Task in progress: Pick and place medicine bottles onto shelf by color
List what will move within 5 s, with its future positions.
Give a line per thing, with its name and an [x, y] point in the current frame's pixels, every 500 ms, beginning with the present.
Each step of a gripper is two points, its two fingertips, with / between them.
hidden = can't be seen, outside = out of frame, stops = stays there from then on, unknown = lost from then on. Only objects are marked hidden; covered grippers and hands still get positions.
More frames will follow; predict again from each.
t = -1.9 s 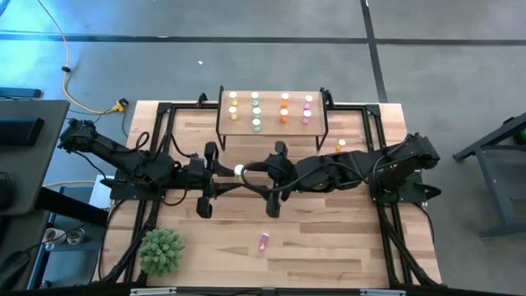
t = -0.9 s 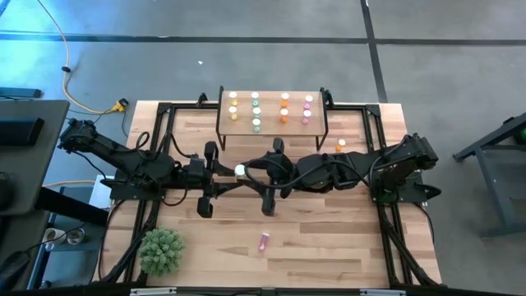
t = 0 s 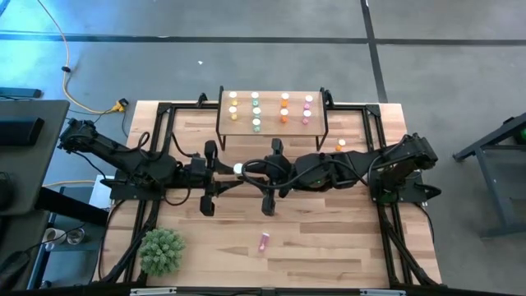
yellow medicine bottle: [240, 173] [245, 170] [247, 168] [244, 175] [241, 183] [238, 191] stops
robot's left gripper: [244, 175]/[244, 182] [242, 166]/[243, 182] [224, 161]/[225, 176] [222, 180]/[222, 193] [231, 184]/[232, 194] [234, 182]/[237, 190] stops
robot's right gripper: [239, 174]/[240, 170] [243, 171]/[244, 167] [247, 171]/[249, 168] [241, 186]/[242, 183] [237, 194]/[239, 191] [238, 196]/[239, 193] [238, 198]/[239, 195] [237, 197]/[239, 195] [237, 197]/[238, 194] stops

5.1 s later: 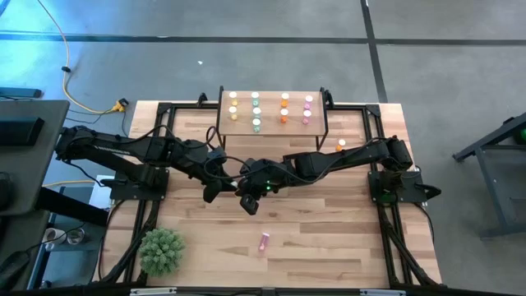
yellow medicine bottle: [238, 190] [237, 187] [237, 181] [236, 158] [226, 132] [221, 116] [229, 115] hidden hidden hidden hidden
robot's left gripper: [236, 184]/[237, 189] [235, 182]/[236, 187] [234, 176]/[236, 181] [234, 154]/[237, 158] [221, 124]/[224, 129] [217, 109]/[221, 114] [226, 116]/[230, 121] [230, 121]/[234, 126] stops
robot's right gripper: [236, 193]/[237, 190] [235, 192]/[239, 184] [242, 175]/[247, 166] [248, 151]/[253, 144] [257, 127]/[263, 120] [263, 110]/[270, 104] [268, 104]/[275, 98] stops

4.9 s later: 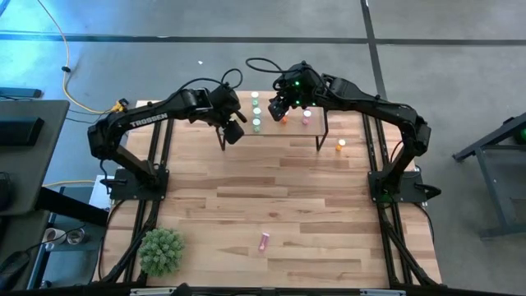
robot's left gripper: [230, 118]/[236, 127] [230, 109]/[236, 118] [222, 106]/[228, 115] [208, 112]/[215, 121] [207, 118]/[213, 126] [208, 117]/[214, 126] stops
robot's right gripper: [270, 100]/[277, 94] [276, 96]/[283, 89] [299, 94]/[307, 87] [322, 99]/[330, 91] [348, 107]/[358, 103] [352, 121]/[362, 121] [350, 131]/[359, 134] [347, 133]/[354, 138] [341, 137]/[348, 142] stops

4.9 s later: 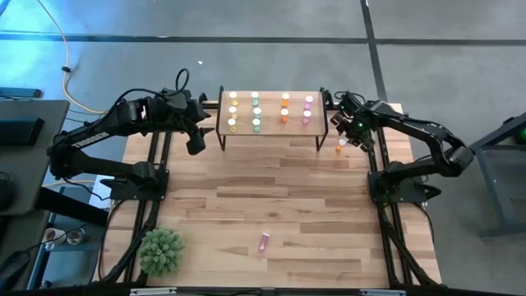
orange medicine bottle: [340, 146] [340, 146] [340, 146] [343, 144] [345, 136] [343, 121] [341, 102] [321, 99] [294, 123] [274, 149] [261, 172]
robot's left gripper: [211, 117]/[214, 128] [210, 117]/[214, 128] [210, 116]/[213, 127] [210, 116]/[213, 127] [210, 114]/[214, 128] [210, 114]/[215, 127] [212, 112]/[217, 125] [224, 115]/[227, 128] [239, 131]/[240, 143] [242, 150]/[240, 161] [237, 171]/[231, 183]
robot's right gripper: [340, 136]/[347, 142] [338, 141]/[345, 147] [339, 142]/[343, 145] [341, 142]/[346, 145] [345, 133]/[349, 136] [343, 120]/[347, 123] [344, 101]/[348, 104] [323, 100]/[326, 101] [298, 122]/[301, 120] [276, 148]/[278, 146] [265, 172]/[268, 170]

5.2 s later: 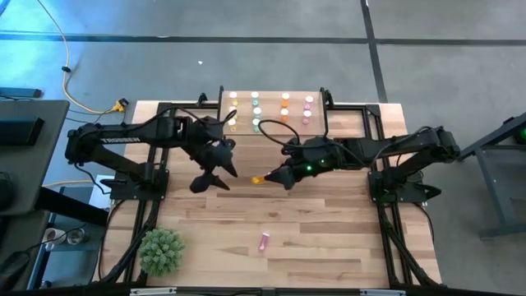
orange medicine bottle: [261, 179] [260, 178] [261, 179] [262, 178] [263, 178] [263, 176] [266, 171] [271, 158] [278, 138] [278, 122] [277, 117]
robot's left gripper: [236, 177]/[229, 189] [249, 176]/[242, 189] [261, 174]/[257, 186] [262, 177]/[259, 187] [261, 179]/[260, 184] [262, 179]/[260, 184] [263, 174]/[261, 178] [269, 163]/[267, 167] [278, 142]/[278, 148] [278, 120]/[280, 126] [274, 112]/[277, 117]
robot's right gripper: [265, 177]/[267, 175] [265, 176]/[267, 174] [266, 178]/[268, 176] [266, 176]/[268, 174] [266, 176]/[268, 174] [264, 172]/[267, 169] [267, 144]/[272, 140] [279, 120]/[284, 116] [283, 115]/[288, 108] [283, 109]/[287, 100] [289, 105]/[291, 92]

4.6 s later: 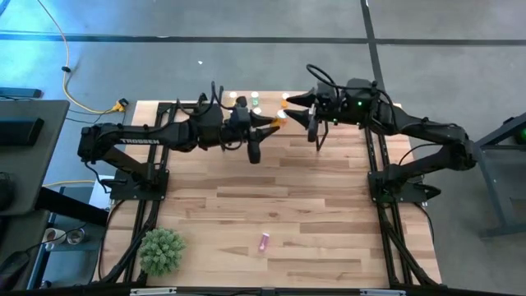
orange medicine bottle: [278, 119] [277, 116] [275, 113] [275, 113] [275, 113] [275, 113] [277, 113] [296, 101] [293, 113] [287, 124] [284, 126]
robot's left gripper: [277, 119]/[279, 125] [274, 111]/[277, 116] [275, 113]/[277, 119] [275, 113]/[277, 120] [275, 113]/[277, 120] [275, 114]/[277, 120] [274, 114]/[278, 123] [269, 107]/[276, 121] [258, 95]/[267, 109] [254, 89]/[263, 103] [254, 90]/[263, 104]
robot's right gripper: [283, 112]/[286, 101] [290, 104]/[291, 91] [282, 110]/[283, 98] [277, 114]/[278, 103] [275, 115]/[276, 105] [275, 114]/[276, 107] [277, 113]/[278, 106] [295, 100]/[297, 94] [291, 113]/[293, 108] [282, 127]/[285, 122] [281, 127]/[283, 122]

